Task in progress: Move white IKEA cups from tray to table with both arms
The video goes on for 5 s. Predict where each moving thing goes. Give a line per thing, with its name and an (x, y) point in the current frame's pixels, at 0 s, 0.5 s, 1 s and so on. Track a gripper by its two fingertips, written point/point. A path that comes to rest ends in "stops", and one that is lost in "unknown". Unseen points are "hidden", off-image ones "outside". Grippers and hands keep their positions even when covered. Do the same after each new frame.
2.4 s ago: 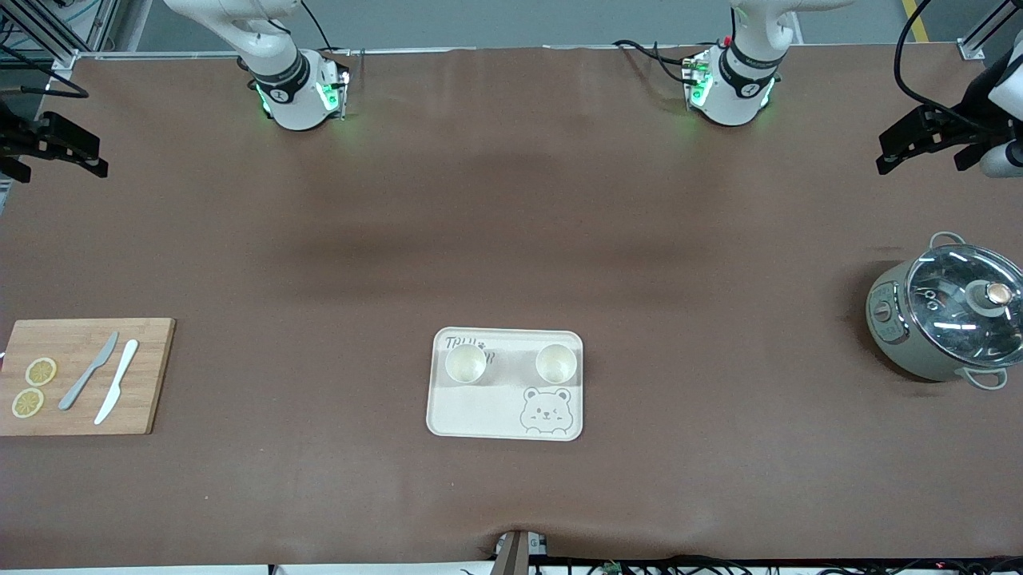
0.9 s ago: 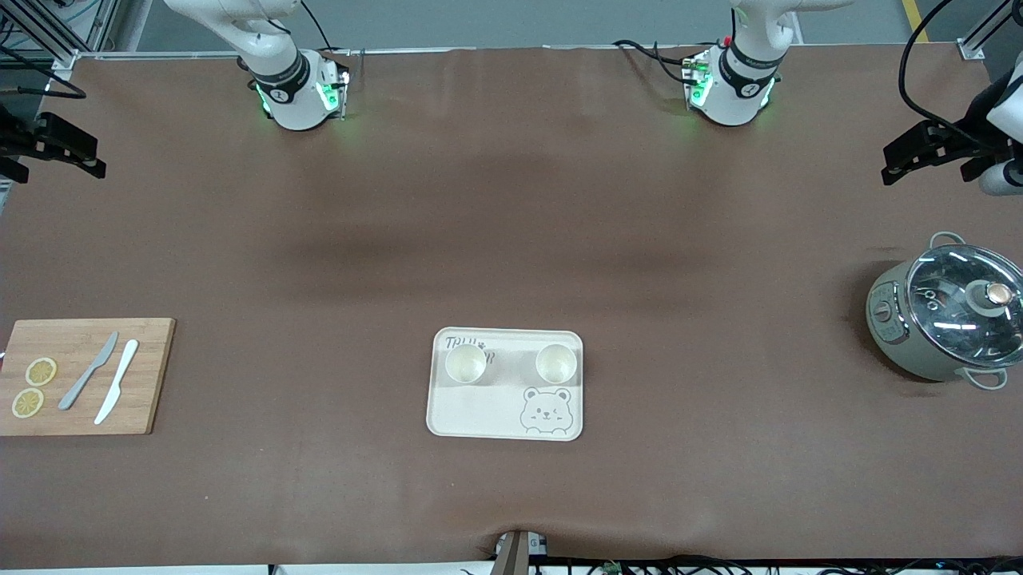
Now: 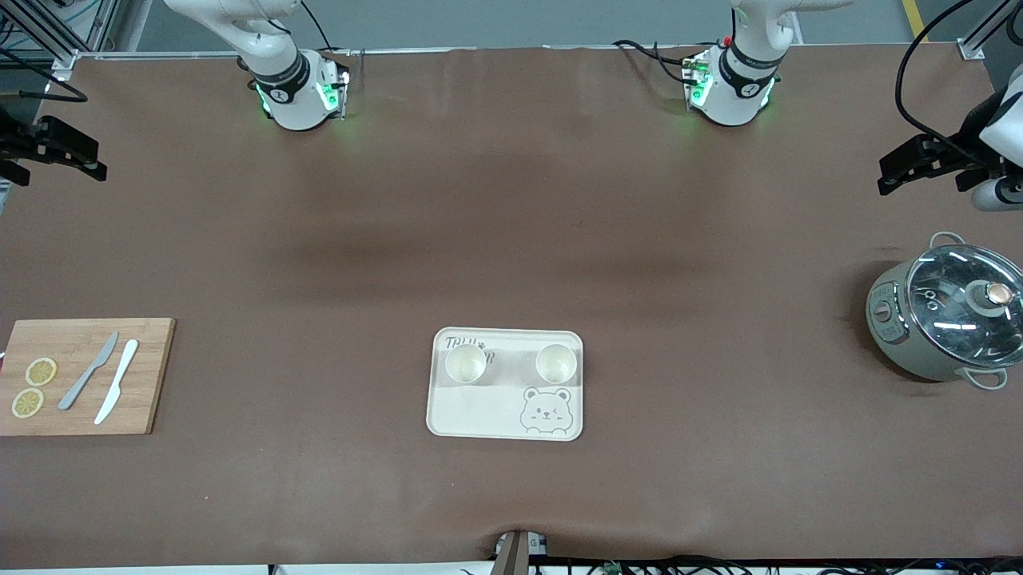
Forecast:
white cup: (555, 363) (555, 363) (555, 363) (555, 363) (555, 363) (555, 363) (556, 362) (559, 366) (613, 390) (715, 385) (743, 371)
robot's left gripper: (883, 189)/(955, 186) (879, 193)/(951, 190) (841, 231)/(908, 230) (711, 316)/(766, 312) (611, 343)/(662, 341) (558, 356)/(604, 354) (559, 358)/(587, 356) (571, 366)/(572, 365) (630, 392)/(631, 391) (726, 383)/(728, 382) (760, 370)/(762, 369)
robot's right gripper: (31, 179)/(103, 174) (36, 184)/(106, 179) (46, 196)/(115, 191) (47, 197)/(115, 192) (50, 206)/(118, 200) (82, 249)/(145, 244) (140, 301)/(194, 295) (244, 320)/(290, 329) (339, 333)/(378, 352) (403, 337)/(438, 358) (430, 338)/(455, 356)

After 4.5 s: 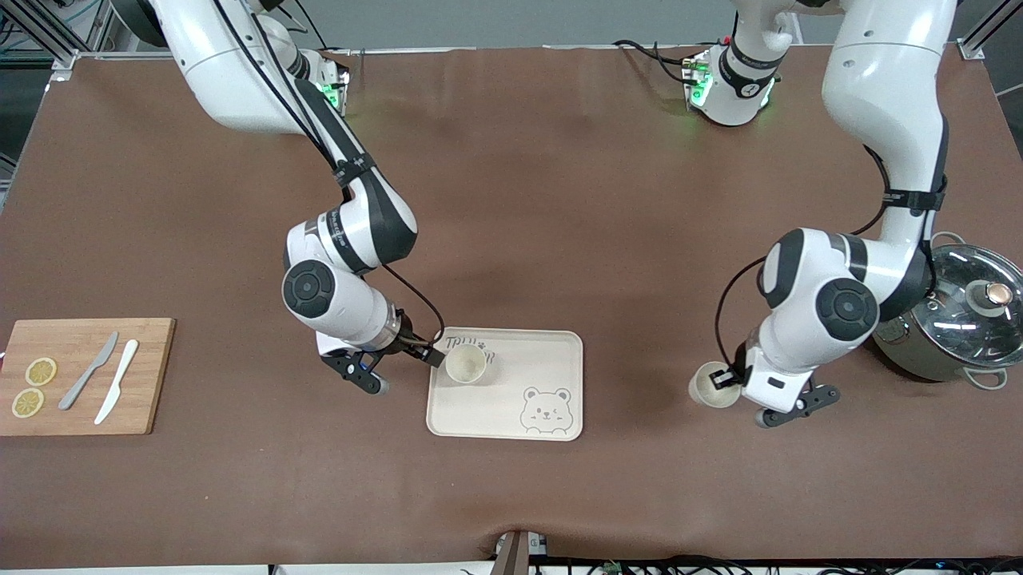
white cup: (467, 363) (467, 363) (468, 361) (449, 355) (397, 344) (282, 318) (220, 304) stops
white cup: (714, 385) (743, 371) (752, 367) stops
robot's left gripper: (726, 383)/(727, 382) (760, 370)/(762, 369) (759, 371)/(776, 364) (787, 377)/(831, 361) (828, 343)/(880, 326) (871, 319)/(933, 307) (892, 264)/(959, 255) (902, 209)/(975, 207) (899, 175)/(974, 173) (903, 177)/(978, 174) (910, 180)/(985, 177)
robot's right gripper: (402, 337)/(438, 358) (430, 338)/(455, 356) (453, 341)/(464, 349) (454, 353)/(455, 353) (394, 335)/(396, 335) (255, 316)/(257, 316) (187, 299)/(188, 299) (200, 297)/(201, 297) (198, 296)/(200, 296) (184, 299)/(209, 298) (120, 321)/(170, 315)

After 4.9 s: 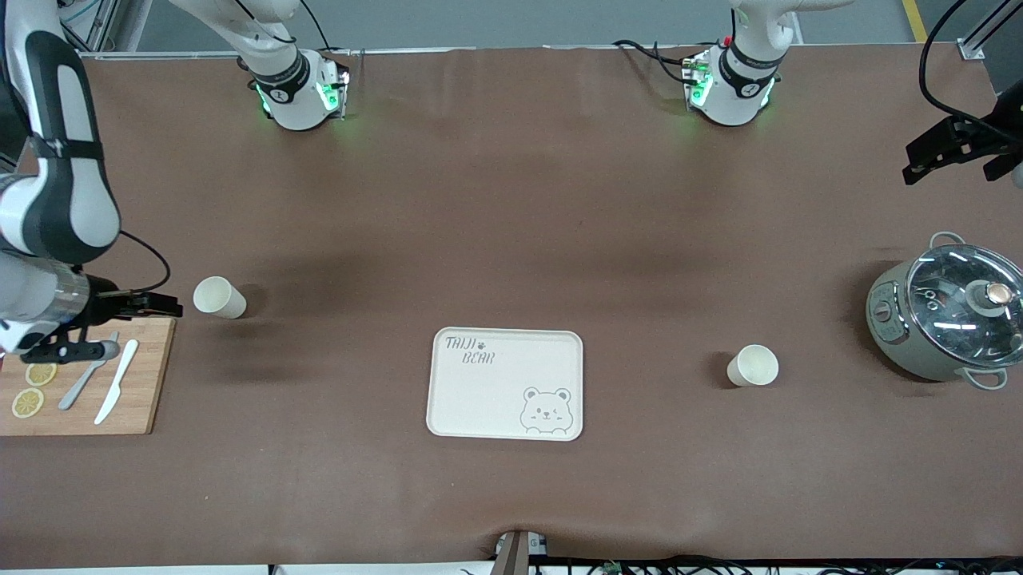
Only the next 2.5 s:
robot's left gripper: (908, 178)/(983, 175) (911, 181)/(986, 177) (905, 178)/(978, 176) (892, 169)/(963, 167) stops
robot's right gripper: (134, 314)/(180, 311) (98, 329)/(157, 319) (59, 239)/(126, 233) (25, 175)/(100, 171) stops

